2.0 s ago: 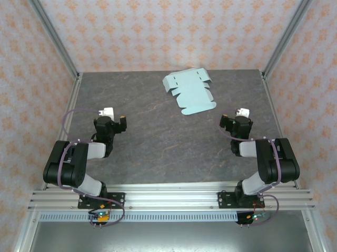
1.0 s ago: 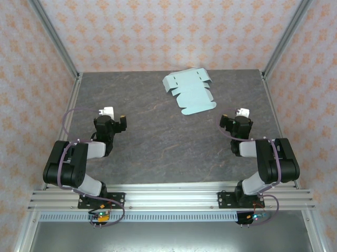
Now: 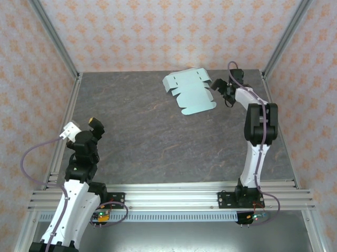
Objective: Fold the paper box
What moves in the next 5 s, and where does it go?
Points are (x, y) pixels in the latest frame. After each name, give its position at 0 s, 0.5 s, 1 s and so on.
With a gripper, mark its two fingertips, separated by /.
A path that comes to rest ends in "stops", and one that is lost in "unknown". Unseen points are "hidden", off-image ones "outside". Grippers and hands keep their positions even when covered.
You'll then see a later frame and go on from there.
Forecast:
mint green paper box: (191, 90) (189, 93) (184, 101) (176, 120) (176, 121) (176, 120) (176, 120) (178, 118) (182, 112) (189, 97) (170, 118)
robot's left gripper: (76, 134)/(91, 120) (72, 134)/(87, 118) (76, 133)/(90, 117) (99, 125)/(114, 114) (138, 102)/(154, 100) (141, 108)/(157, 109) (138, 114)/(154, 115) (143, 118)/(159, 119) (140, 101)/(158, 100) (124, 107)/(141, 102) (125, 115)/(140, 107)
robot's right gripper: (214, 87)/(227, 97) (199, 89)/(215, 89) (195, 104)/(210, 99) (186, 124)/(203, 121) (196, 99)/(205, 112) (191, 97)/(192, 109) (191, 100)/(191, 105) (190, 100)/(190, 100) (191, 90)/(191, 90) (185, 75)/(185, 75) (155, 110)/(159, 108)

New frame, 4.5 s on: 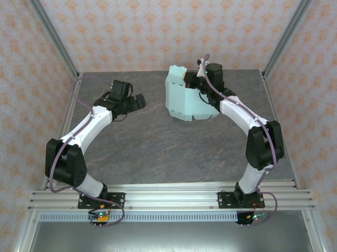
mint green paper box: (189, 97) (170, 118) (163, 123) (165, 122) (165, 122) (165, 122) (161, 122) (165, 124) (170, 124) (176, 123) (183, 122)
robot's left gripper: (124, 107)/(141, 102) (124, 115)/(140, 107) (110, 137)/(123, 124) (115, 137)/(126, 124) (132, 137)/(145, 126) (134, 137)/(146, 125) (134, 131)/(147, 121) (134, 119)/(145, 114) (146, 117)/(146, 117) (153, 113)/(154, 113) (159, 112)/(159, 112)
robot's right gripper: (184, 75)/(185, 75) (155, 110)/(158, 108) (140, 128)/(146, 122) (140, 126)/(152, 116) (169, 99)/(182, 94) (160, 103)/(167, 99) (175, 105)/(175, 105) (189, 111)/(189, 111) (189, 111)/(192, 111) (192, 96)/(207, 106) (177, 92)/(183, 108)

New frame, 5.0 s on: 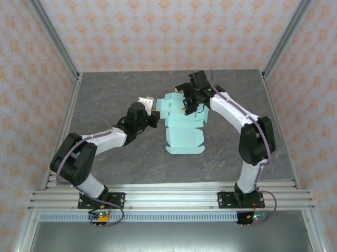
mint green paper box: (183, 122) (181, 122) (184, 122) (191, 126) (188, 120) (189, 120) (189, 120) (190, 120) (192, 121) (197, 123) (191, 129)
robot's left gripper: (159, 112)/(159, 112) (156, 114)/(156, 114) (152, 115)/(161, 116) (139, 111)/(150, 110) (151, 120)/(160, 120) (159, 119)/(167, 121) (163, 120)/(170, 122) (168, 121)/(174, 123) (170, 119)/(175, 121) (177, 119)/(180, 120) (176, 118)/(178, 119)
robot's right gripper: (177, 92)/(183, 108) (176, 91)/(180, 105) (178, 99)/(178, 100) (179, 106)/(179, 106) (176, 105)/(176, 105) (176, 105)/(176, 105) (176, 105)/(176, 105) (177, 105)/(177, 105) (181, 106)/(181, 107) (188, 107)/(188, 107) (190, 107)/(191, 115)

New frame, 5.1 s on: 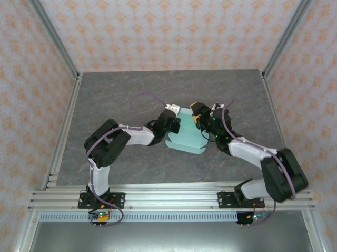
mint green paper box: (190, 130) (189, 131) (188, 133) (187, 133) (185, 135) (186, 134) (171, 127) (171, 125) (171, 124) (174, 123) (178, 122)
robot's left gripper: (176, 118)/(177, 119) (175, 118)/(177, 119) (176, 118)/(178, 119) (177, 118)/(179, 119) (179, 118)/(179, 118) (175, 120)/(176, 120) (160, 115)/(161, 115) (162, 114)/(163, 114) (162, 115)/(162, 115) (162, 118)/(163, 118) (165, 118)/(166, 118)
robot's right gripper: (191, 106)/(193, 114) (199, 95)/(212, 103) (187, 110)/(200, 112) (184, 111)/(195, 113) (184, 113)/(192, 117) (189, 107)/(201, 113) (202, 114)/(215, 112) (190, 120)/(197, 116) (185, 117)/(191, 114) (185, 111)/(191, 109) (194, 105)/(196, 106)

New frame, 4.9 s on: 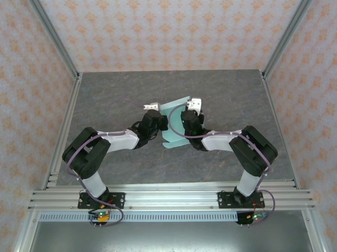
mint green paper box: (178, 122) (178, 124) (177, 122) (177, 120) (174, 116) (172, 111) (172, 110) (176, 105) (181, 104) (181, 128) (180, 129)
robot's left gripper: (165, 118)/(166, 118) (164, 119)/(164, 119) (160, 117)/(161, 117) (161, 117)/(161, 117) (158, 115)/(159, 115) (161, 118)/(161, 117) (161, 117)/(161, 116) (153, 115)/(162, 106) (145, 104)/(159, 103) (161, 112)/(173, 117) (161, 119)/(172, 123)
robot's right gripper: (192, 104)/(196, 104) (190, 106)/(198, 107) (194, 111)/(208, 109) (187, 109)/(199, 103) (199, 97)/(213, 98) (188, 114)/(198, 120) (180, 116)/(184, 119) (187, 115)/(187, 115) (197, 110)/(198, 110) (200, 119)/(200, 118) (200, 119)/(200, 119)

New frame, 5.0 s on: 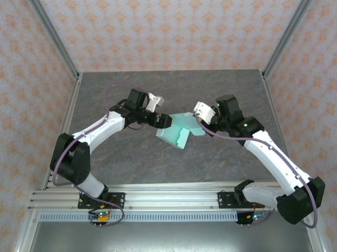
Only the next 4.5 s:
mint green paper box: (180, 129) (179, 124) (180, 118) (182, 109) (184, 100) (186, 95) (188, 93) (188, 96) (188, 98) (191, 98)
robot's left gripper: (161, 119)/(172, 122) (165, 121)/(170, 122) (165, 120)/(170, 119) (164, 115)/(170, 112) (168, 109)/(172, 104) (169, 108)/(173, 103) (171, 106)/(176, 101) (172, 108)/(176, 104) (172, 109)/(176, 105) (175, 110)/(179, 106)
robot's right gripper: (200, 119)/(200, 119) (200, 117)/(201, 115) (199, 114)/(212, 107) (201, 121)/(211, 123) (199, 111)/(203, 122) (196, 106)/(202, 111) (193, 107)/(198, 108) (190, 110)/(195, 110) (193, 110)/(196, 110) (195, 110)/(201, 110)

